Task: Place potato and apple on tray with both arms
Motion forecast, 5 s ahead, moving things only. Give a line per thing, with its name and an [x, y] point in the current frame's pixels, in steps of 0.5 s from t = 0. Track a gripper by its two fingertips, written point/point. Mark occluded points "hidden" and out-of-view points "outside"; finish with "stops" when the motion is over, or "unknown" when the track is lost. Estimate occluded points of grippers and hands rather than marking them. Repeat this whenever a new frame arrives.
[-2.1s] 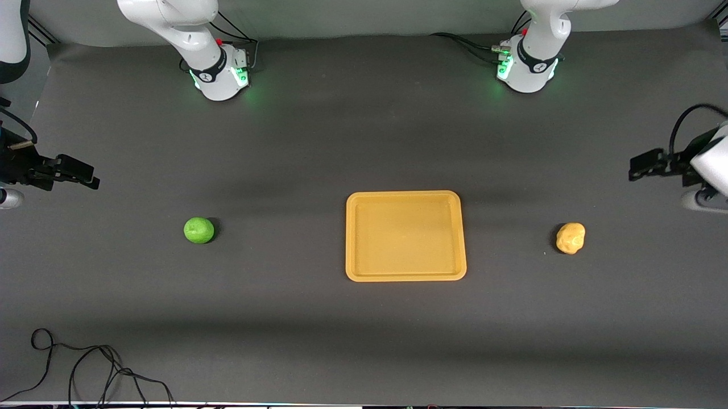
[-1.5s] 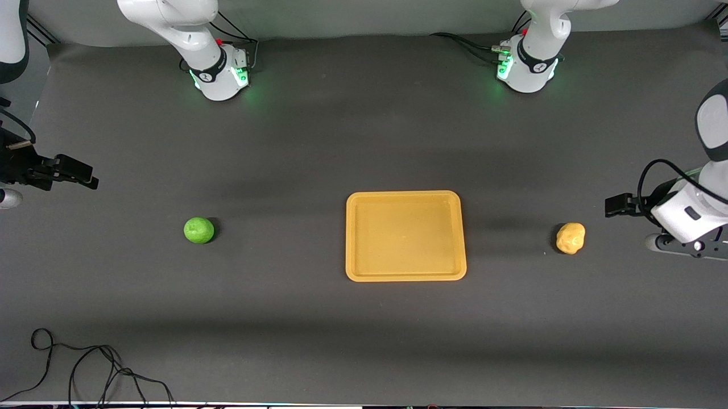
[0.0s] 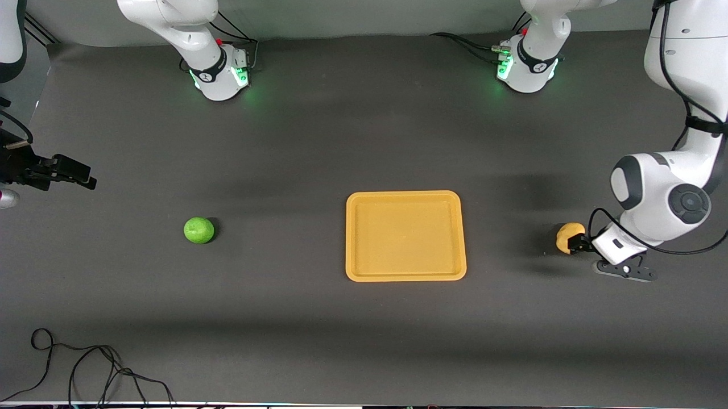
yellow potato: [571, 237] [571, 237] [572, 237] [574, 235] [574, 235] [580, 237] [551, 233] [499, 227] [449, 221] [441, 223] [432, 225]
robot's left gripper: [573, 251]/[607, 257] [565, 247]/[597, 253] [559, 245]/[588, 250] [561, 246]/[581, 250] [556, 243]/[587, 249] [567, 238]/[596, 246] [561, 238]/[583, 243] [480, 232]/[502, 233] [434, 223]/[456, 222] [424, 229]/[445, 226] [420, 231]/[442, 228]

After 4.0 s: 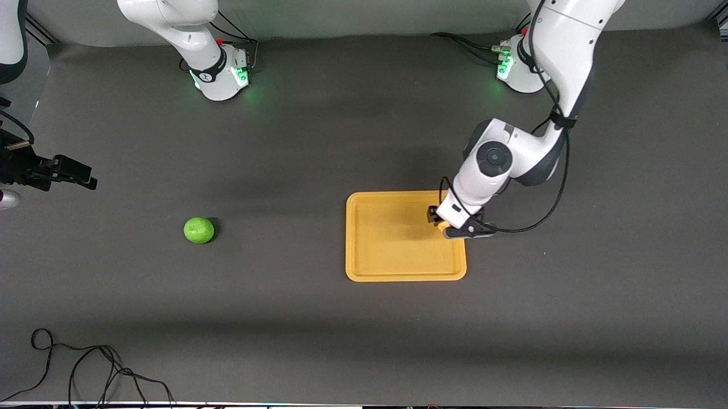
yellow potato: [449, 220] [441, 223] [432, 225] stops
green apple: [199, 229] [199, 229] [199, 229] [199, 229] [199, 229] [199, 229] [199, 229] [196, 229] [168, 228] [148, 228] [261, 224]
robot's left gripper: [435, 223]/[457, 222] [424, 228]/[445, 226] [420, 231]/[442, 228] [421, 234]/[450, 229] [483, 211]/[520, 208] [600, 166]/[645, 168] [636, 155]/[681, 157] [636, 155]/[682, 157] [637, 159]/[684, 161] stops
robot's right gripper: [51, 186]/[94, 185] [51, 186]/[94, 185] [52, 187]/[94, 186] [74, 199]/[113, 198] [140, 225]/[172, 225] [167, 233]/[196, 233] [179, 236]/[207, 236] [183, 232]/[210, 231] [181, 231]/[203, 230] [129, 226]/[158, 224] [245, 220]/[276, 222]

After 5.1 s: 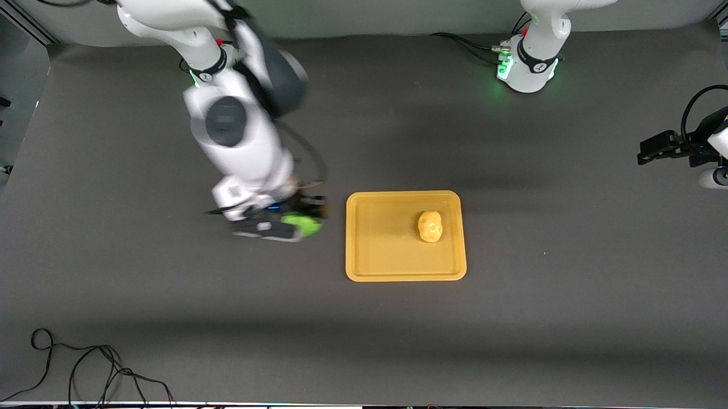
green apple: [301, 222] [379, 230] [395, 236] [391, 240] stops
robot's left gripper: [641, 160]/[689, 162] [646, 156]/[695, 157] [642, 152]/[691, 154] [641, 151]/[691, 153] [644, 151]/[694, 153] [648, 150]/[698, 152] [655, 157]/[708, 158] stops
robot's right gripper: [282, 216]/[312, 220] [379, 222]/[405, 228] [381, 234]/[405, 239] [376, 237]/[400, 241] [372, 238]/[399, 242] [350, 235]/[383, 241] [279, 223]/[321, 226] [151, 209]/[197, 207] [60, 187]/[107, 187] [44, 185]/[90, 187] [49, 187]/[92, 189]

